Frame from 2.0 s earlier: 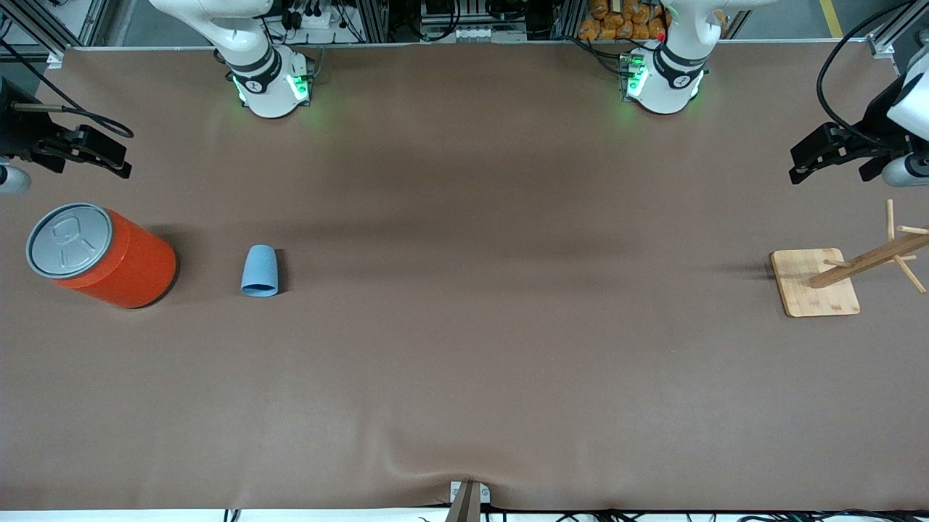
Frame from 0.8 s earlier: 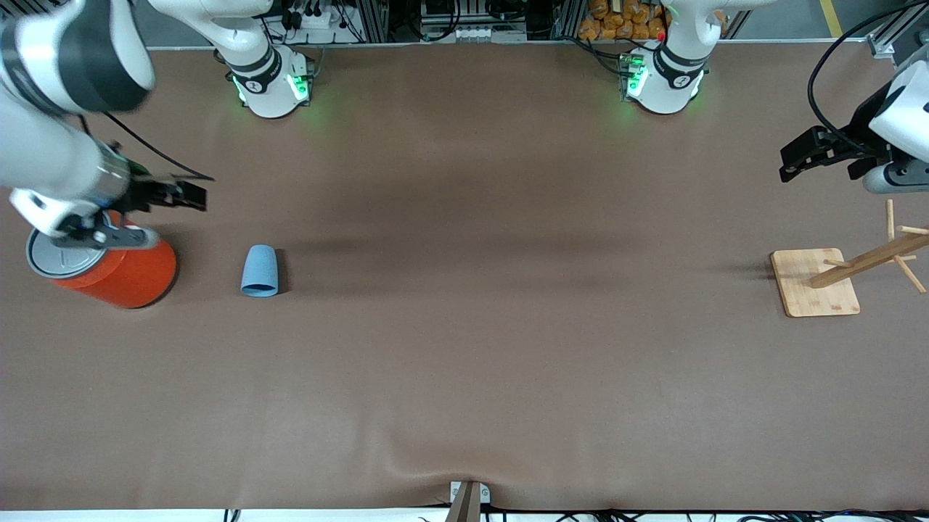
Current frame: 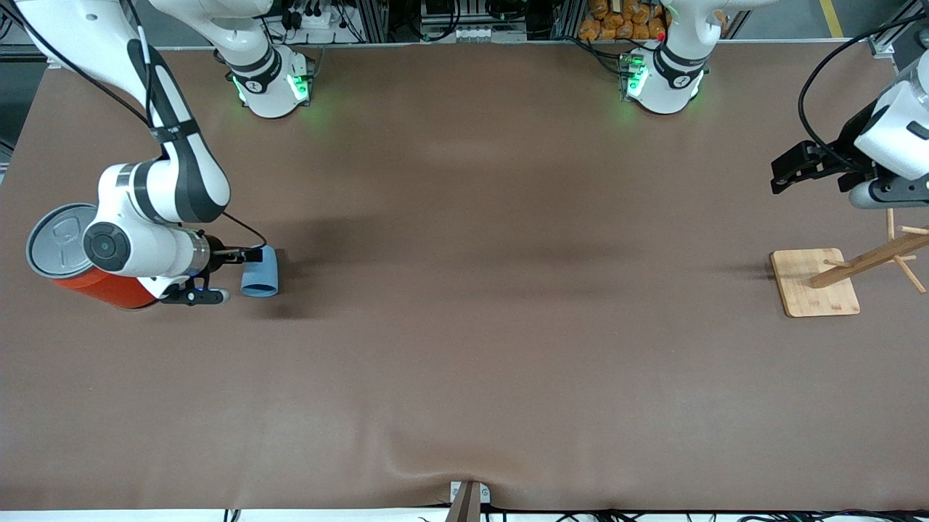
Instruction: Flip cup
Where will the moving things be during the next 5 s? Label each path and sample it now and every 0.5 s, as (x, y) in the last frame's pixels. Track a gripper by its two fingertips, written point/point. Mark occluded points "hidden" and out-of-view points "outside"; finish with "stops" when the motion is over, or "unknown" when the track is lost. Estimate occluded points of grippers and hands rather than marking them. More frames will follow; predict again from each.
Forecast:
blue cup: (260, 271) (260, 271) (260, 271) (263, 271) (306, 269) (418, 261) (468, 248) (491, 242) stops
robot's left gripper: (776, 188)/(837, 186) (773, 193)/(834, 191) (773, 194)/(833, 192) (773, 195)/(834, 192) (774, 195)/(835, 192) (775, 199)/(834, 196) (746, 208)/(800, 207) (714, 232)/(750, 227) (665, 255)/(692, 247) (636, 263)/(656, 251) (621, 267)/(635, 258)
robot's right gripper: (218, 256)/(256, 256) (222, 265)/(260, 265) (232, 273)/(268, 273) (245, 277)/(275, 277) (276, 283)/(309, 278) (416, 268)/(445, 246) (483, 279)/(493, 247) (496, 255)/(499, 226) stops

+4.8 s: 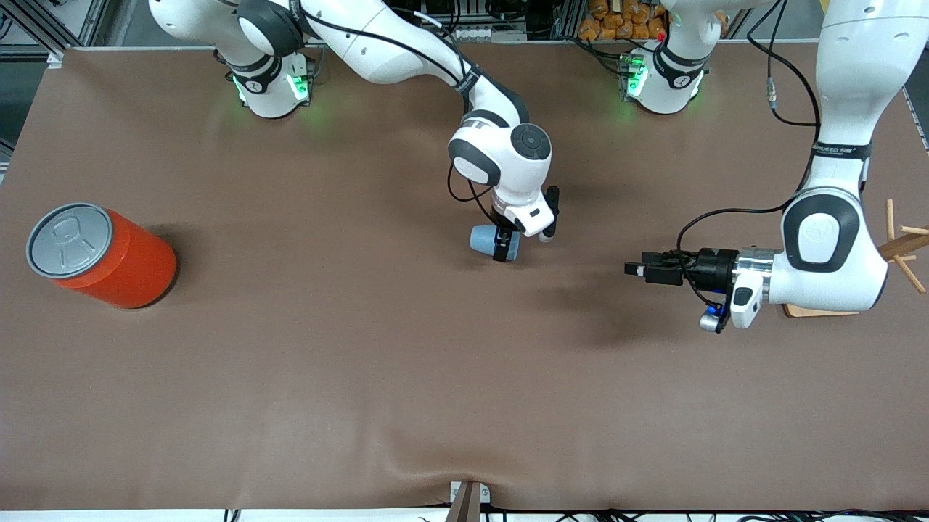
blue cup: (495, 244) (495, 244) (495, 244) (495, 244) (495, 244) (495, 244) (495, 244) (497, 246) (510, 256) (545, 267) (607, 281)
robot's left gripper: (625, 267)/(641, 256) (607, 265)/(618, 259) (576, 263)/(588, 267) (547, 252)/(558, 263) (531, 247)/(541, 257) (512, 243)/(522, 251) (510, 238)/(519, 245) (502, 236)/(508, 241) (505, 241)/(506, 242) (549, 265)/(550, 266) (626, 279)/(628, 279)
robot's right gripper: (497, 258)/(502, 226) (486, 241)/(493, 206) (376, 276)/(404, 236) (270, 281)/(311, 243) (155, 295)/(203, 271) (132, 258)/(184, 258) (120, 155)/(175, 158) (91, 169)/(146, 174) (73, 182)/(128, 189) (73, 182)/(128, 188) (61, 183)/(120, 189)

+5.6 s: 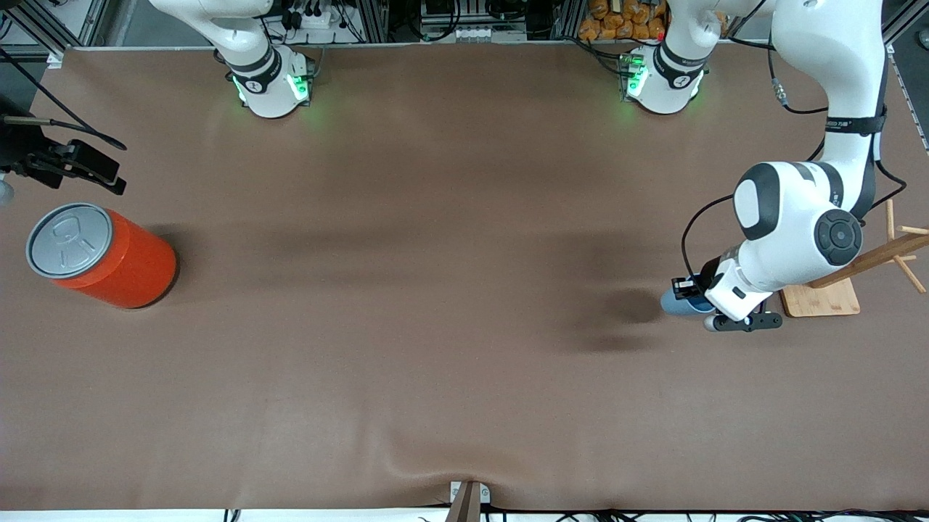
robot's left gripper: (677, 295)/(679, 295) (686, 298)/(689, 297) (683, 301)/(685, 301) (676, 307)/(701, 302) (712, 306)/(755, 298) (771, 255)/(820, 252) (783, 221)/(839, 219) (775, 216)/(834, 215) (785, 212)/(847, 211) (798, 201)/(860, 199) (796, 170)/(860, 168)

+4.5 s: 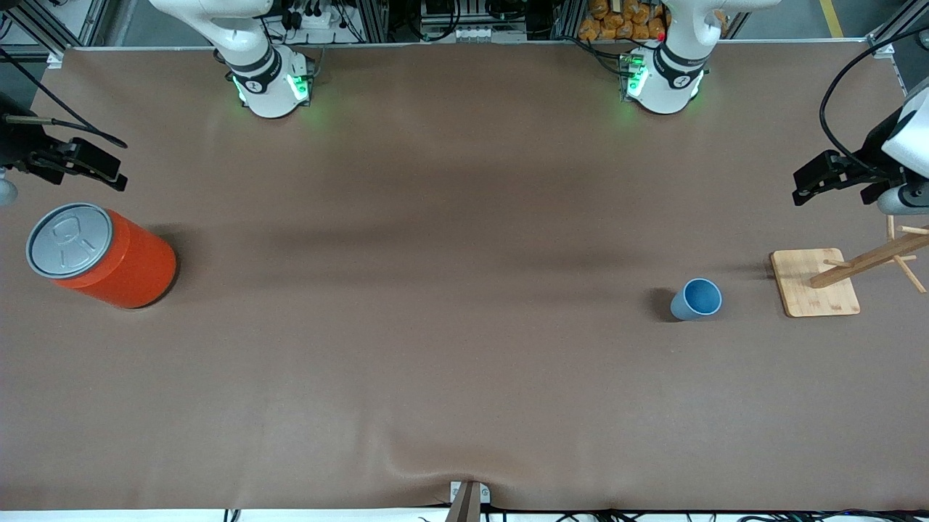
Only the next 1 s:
robot's left gripper: (798, 201)/(860, 199) (796, 170)/(860, 169) (784, 157)/(849, 160)

